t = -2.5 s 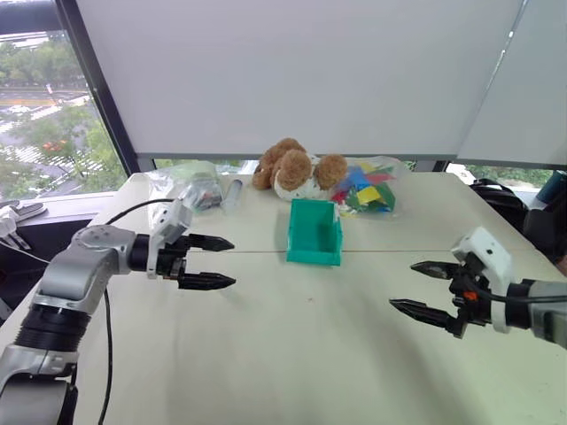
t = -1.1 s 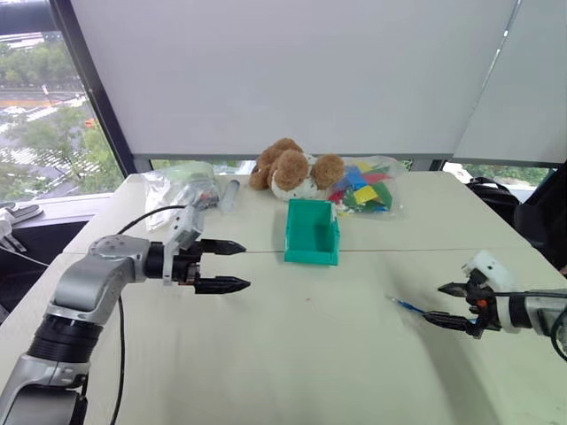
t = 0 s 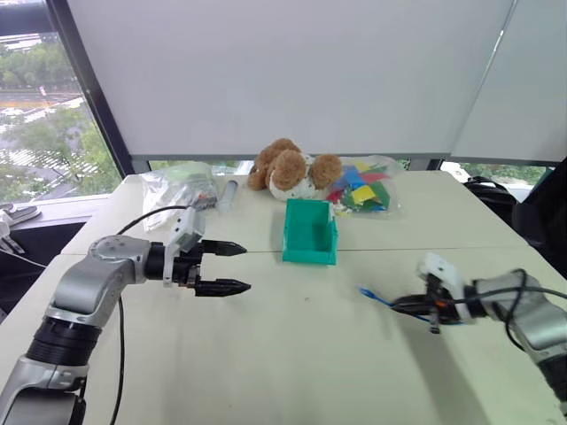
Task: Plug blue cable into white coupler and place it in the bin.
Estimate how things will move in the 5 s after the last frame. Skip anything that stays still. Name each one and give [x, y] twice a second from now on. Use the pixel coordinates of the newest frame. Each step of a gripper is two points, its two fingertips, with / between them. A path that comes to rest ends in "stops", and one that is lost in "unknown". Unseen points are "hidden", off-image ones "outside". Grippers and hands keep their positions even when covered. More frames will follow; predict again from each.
blue ethernet cable: [410, 312] [335, 322] [332, 322] [332, 322] [332, 322] [333, 321] [347, 292] [360, 262] [368, 244] [369, 242] [375, 229]
left gripper: [247, 251]/[252, 286] [252, 249]/[256, 284] [285, 285]/[283, 327] [295, 297]/[289, 332] [297, 302]/[292, 336] [292, 315]/[292, 321] [299, 291]/[299, 298] [306, 266]/[306, 274] [310, 251]/[310, 259] stops
right gripper: [392, 302]/[390, 308] [319, 318]/[318, 324] [323, 288]/[323, 328] [337, 290]/[330, 333] [338, 290]/[329, 331] [339, 289]/[330, 331] [328, 269]/[322, 297] [317, 249]/[314, 263] [310, 235]/[308, 240] [304, 235]/[302, 241] [313, 244]/[310, 249]

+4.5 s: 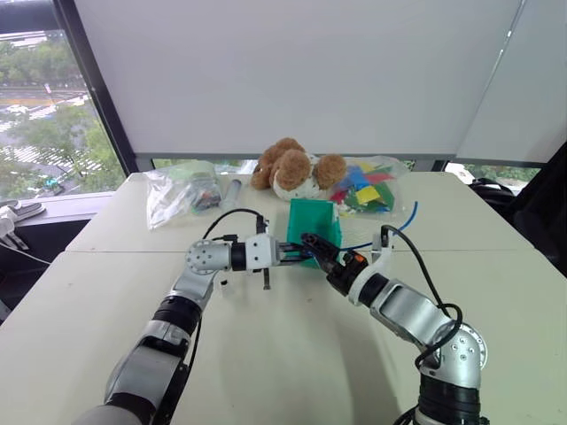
blue ethernet cable: [369, 242] [375, 229] [373, 224] [304, 251] [287, 264] [286, 268] [296, 278] [296, 293] [284, 314] [289, 319] [293, 319]
white coupler: [226, 288] [226, 288] [226, 288] [226, 288] [226, 288] [226, 288] [272, 309] [302, 324] [305, 325] stops
left gripper: [312, 249]/[312, 257] [312, 247]/[312, 256] [298, 231]/[303, 274] [242, 239]/[251, 271] [229, 260]/[237, 285] [228, 282]/[235, 298] [277, 306]/[280, 321] [308, 322]/[308, 336] [310, 323]/[310, 336] stops
right gripper: [304, 235]/[302, 241] [313, 244]/[310, 249] [310, 243]/[307, 248] [298, 266]/[296, 273] [294, 273]/[292, 281] [296, 276]/[294, 283] [304, 285]/[302, 292] [303, 297]/[301, 303] [285, 311]/[285, 317] [287, 311]/[286, 317] [291, 310]/[290, 316]

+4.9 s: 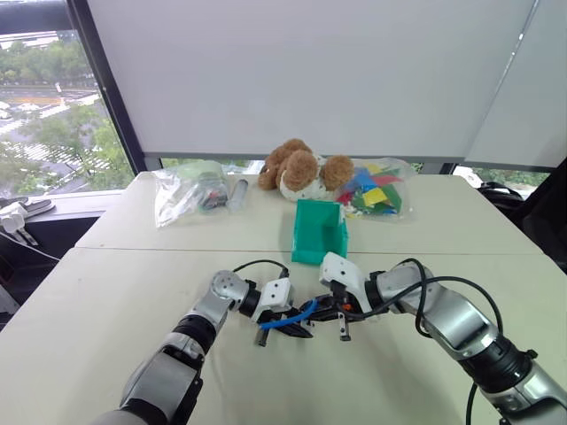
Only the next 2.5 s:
blue ethernet cable: [294, 318] [290, 325] [286, 331] [288, 272] [301, 205] [307, 174]
white coupler: [307, 326] [307, 326] [307, 326] [308, 290] [308, 246] [309, 227]
left gripper: [314, 324]/[314, 337] [314, 324]/[314, 337] [314, 324]/[314, 337] [293, 302]/[296, 321] [269, 274]/[276, 299] [256, 254]/[266, 284]
right gripper: [291, 310]/[291, 316] [290, 311]/[289, 317] [288, 312]/[287, 318] [295, 276]/[294, 282] [305, 231]/[304, 237] [310, 211]/[308, 216]

